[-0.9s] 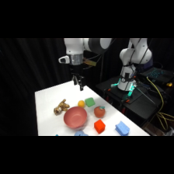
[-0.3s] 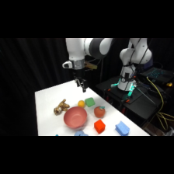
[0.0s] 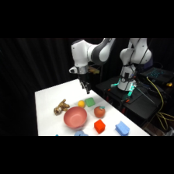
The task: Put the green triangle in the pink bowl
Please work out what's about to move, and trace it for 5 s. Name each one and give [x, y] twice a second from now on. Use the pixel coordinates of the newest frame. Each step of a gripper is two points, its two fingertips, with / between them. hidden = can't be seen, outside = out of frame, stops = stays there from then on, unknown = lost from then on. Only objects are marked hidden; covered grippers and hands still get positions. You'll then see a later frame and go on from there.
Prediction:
green foam triangle: [90, 102] [90, 102] [90, 102] [90, 102] [89, 103] [88, 104] [85, 101] [83, 92] [77, 99] [72, 106] [71, 110]
black robot gripper: [88, 93]/[83, 88] [90, 96]/[85, 91] [92, 99]/[87, 95] [94, 103]/[89, 98] [92, 104]/[88, 100] [90, 105]/[87, 102] [88, 102]/[85, 99] [86, 93]/[83, 91] [81, 99]/[78, 97] [76, 107]/[73, 104] [74, 108]/[70, 104]

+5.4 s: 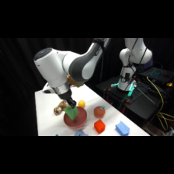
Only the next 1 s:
green foam triangle: [71, 113] [76, 119] [76, 119]
black robot gripper: [74, 108]/[69, 103] [75, 108]/[68, 103] [76, 102]/[68, 96]

